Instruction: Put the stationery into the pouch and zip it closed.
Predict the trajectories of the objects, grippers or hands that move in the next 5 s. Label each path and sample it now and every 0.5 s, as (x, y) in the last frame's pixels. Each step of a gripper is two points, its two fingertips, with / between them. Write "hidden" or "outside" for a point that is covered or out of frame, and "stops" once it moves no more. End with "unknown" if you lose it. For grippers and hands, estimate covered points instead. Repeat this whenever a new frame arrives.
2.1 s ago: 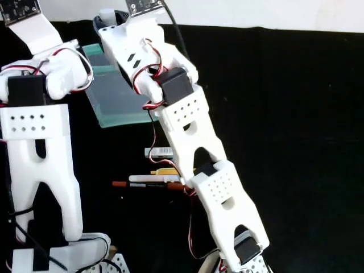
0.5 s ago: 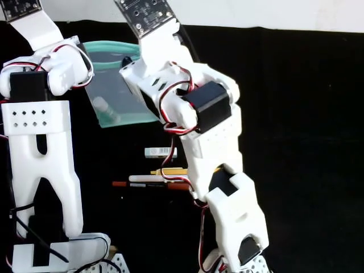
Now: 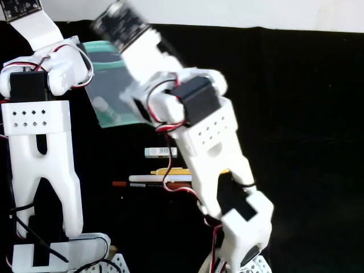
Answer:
right gripper: (134, 93)/(138, 90) (150, 135)/(153, 131) (157, 115)/(161, 111) (157, 135)/(164, 126) (159, 154)/(163, 140) (160, 160)/(161, 143) (158, 159)/(159, 145) (156, 158)/(157, 147) (162, 159)/(164, 149) (181, 150)/(189, 142) (184, 109)/(195, 104)

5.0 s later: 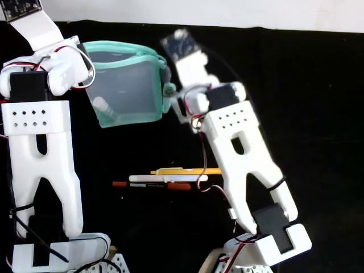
eraser in pale blue sleeve: hidden (150, 47) (116, 11) (114, 30) (116, 54) (114, 109) (115, 113) stops
right gripper: (184, 109)/(195, 104) (139, 43)/(152, 38) (105, 7)/(121, 2) (102, 26)/(117, 21) (106, 39)/(121, 35) (111, 42)/(124, 39) (127, 46)/(132, 45) (159, 57)/(163, 56) (167, 78)/(171, 75) (178, 123)/(183, 119) (176, 160)/(180, 150)

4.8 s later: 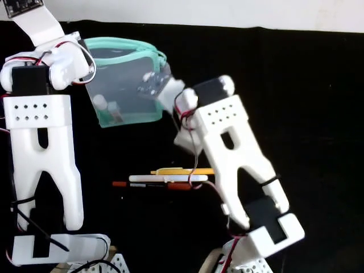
red and black marker: (151, 185) (151, 185) (151, 185) (151, 185) (150, 177) (150, 175) (161, 150) (172, 123) (173, 81) (167, 44) hidden
white pastel pen: (168, 179) (168, 179) hidden hidden hidden hidden hidden hidden (186, 154) (170, 169) (163, 177)
yellow pen: (191, 171) (191, 171) (191, 171) (191, 171) (192, 164) (192, 159) stops
right gripper: (184, 144)/(191, 137) (163, 184)/(165, 171) (156, 187)/(156, 172) (149, 189)/(147, 173) (148, 180)/(148, 169) (148, 177)/(148, 167) (157, 150)/(162, 143) (166, 121)/(175, 116) (167, 76)/(176, 72) (141, 22)/(149, 21) (112, 4)/(121, 4)

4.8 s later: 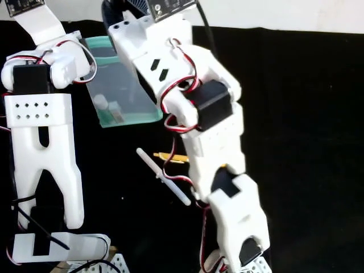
red and black marker: hidden hidden hidden (125, 75) (119, 93) stops
right gripper: (111, 0)/(119, 0) (114, 10)/(124, 10) (116, 21)/(128, 19) (120, 31)/(133, 28) (130, 43)/(141, 39) (142, 76)/(152, 71) (159, 134)/(167, 126) (148, 162)/(158, 153) (142, 164)/(152, 155) (140, 161)/(149, 154) (141, 157)/(146, 153)

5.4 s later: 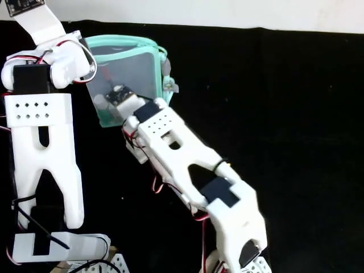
red and black marker: (116, 93) (116, 93) (116, 93) (116, 93) (116, 93) (116, 93) (116, 93) (116, 93) (111, 96) stops
white pastel pen: (170, 181) (181, 179) (172, 120) (154, 76) (131, 43) hidden (107, 32) (109, 48) (115, 94) (117, 101) (115, 101)
right gripper: (146, 154)/(151, 149) (161, 146)/(167, 142) (158, 84)/(165, 82) (137, 39)/(145, 37) (108, 6)/(117, 6) (90, 0)/(99, 0) (82, 0)/(91, 0) (86, 20)/(98, 16) (104, 56)/(118, 49) (116, 69)/(126, 64) (137, 46)/(148, 42)

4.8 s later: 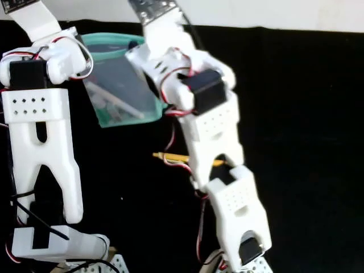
yellow pen: (192, 160) (192, 160) (192, 160) (192, 160) (192, 160) hidden hidden hidden (193, 165) (195, 167) (202, 159)
right gripper: (132, 42)/(143, 38) (144, 52)/(155, 48) (154, 68)/(163, 63) (169, 117)/(178, 109) (168, 151)/(173, 139) (162, 161)/(165, 148) (162, 162)/(163, 149) (163, 159)/(164, 153) (165, 160)/(167, 154) (166, 158)/(169, 153) (177, 140)/(181, 136)

